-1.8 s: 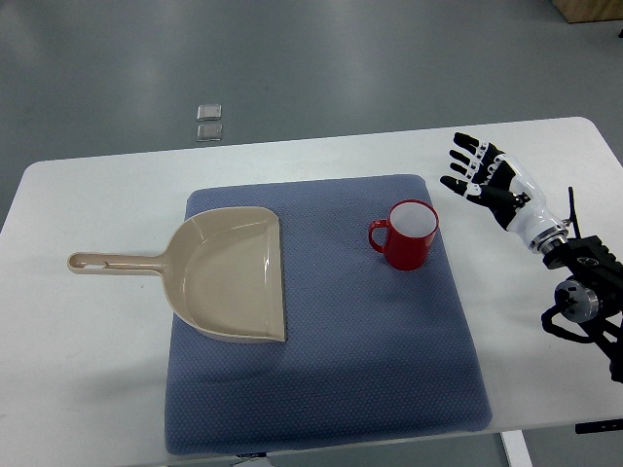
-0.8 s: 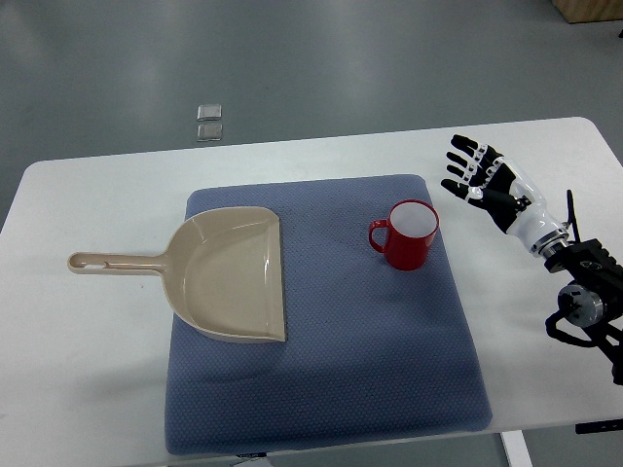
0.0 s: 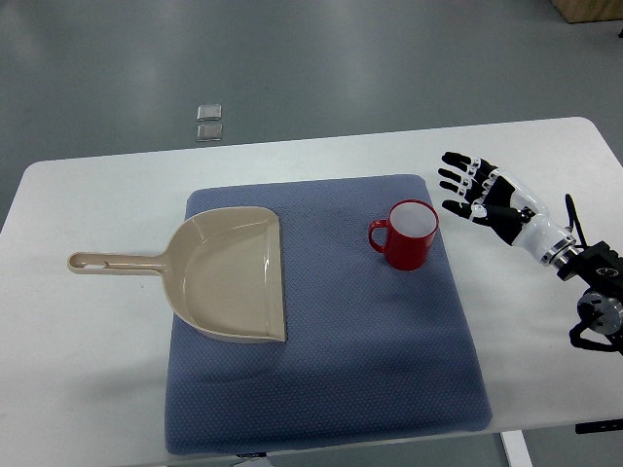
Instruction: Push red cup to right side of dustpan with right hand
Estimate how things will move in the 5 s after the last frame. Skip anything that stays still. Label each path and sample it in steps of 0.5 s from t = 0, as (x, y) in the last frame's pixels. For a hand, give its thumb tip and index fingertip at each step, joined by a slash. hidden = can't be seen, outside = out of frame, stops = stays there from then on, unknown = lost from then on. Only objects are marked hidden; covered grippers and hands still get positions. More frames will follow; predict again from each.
red cup: (407, 234) (407, 234) (407, 235) (406, 235) (406, 235) (402, 237) (401, 238) (401, 238) (401, 238) (399, 240) (395, 243)
right robot hand: (443, 204)/(443, 157) (421, 210)/(417, 162) (404, 214)/(399, 167) (401, 221)/(396, 174) (400, 229)/(397, 183) (395, 236)/(392, 192) (395, 238)/(391, 196) (399, 240)/(392, 196) (404, 242)/(394, 195) (398, 248)/(388, 199) (389, 253)/(381, 205)

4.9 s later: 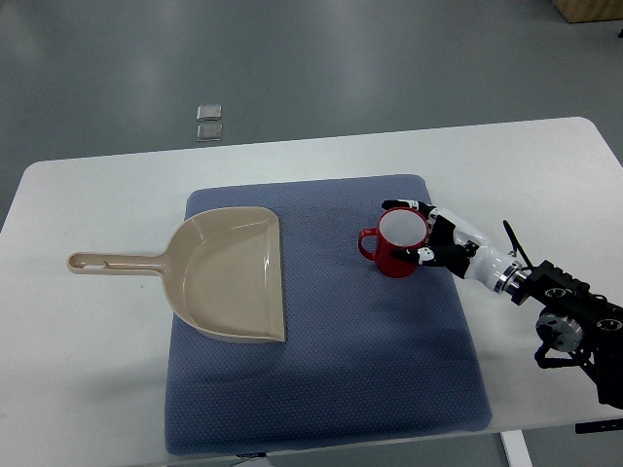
red cup: (396, 242) (388, 244) (379, 247) (363, 251) (346, 257) (327, 266) (313, 272) (311, 273) (307, 277) (303, 280) (300, 283)
right robot hand: (391, 253)/(383, 204) (381, 255)/(373, 206) (370, 257)/(362, 208) (356, 260)/(348, 211) (341, 265)/(332, 215) (322, 274)/(311, 224) (310, 284)/(297, 232) (307, 286)/(294, 233) (302, 290)/(288, 236) (298, 293)/(283, 239) (296, 295)/(280, 240)

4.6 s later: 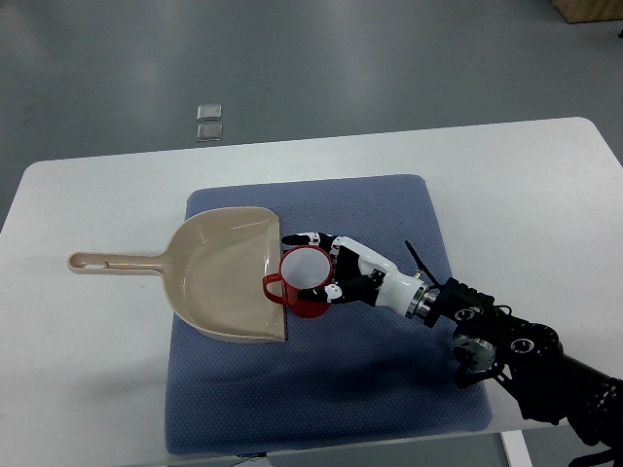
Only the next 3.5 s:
right robot hand: (298, 294)/(282, 239) (296, 295)/(279, 240) (293, 296)/(276, 241) (291, 297)/(273, 241) (317, 264)/(303, 211) (343, 231)/(333, 181) (374, 199)/(372, 152) (426, 165)/(448, 129)

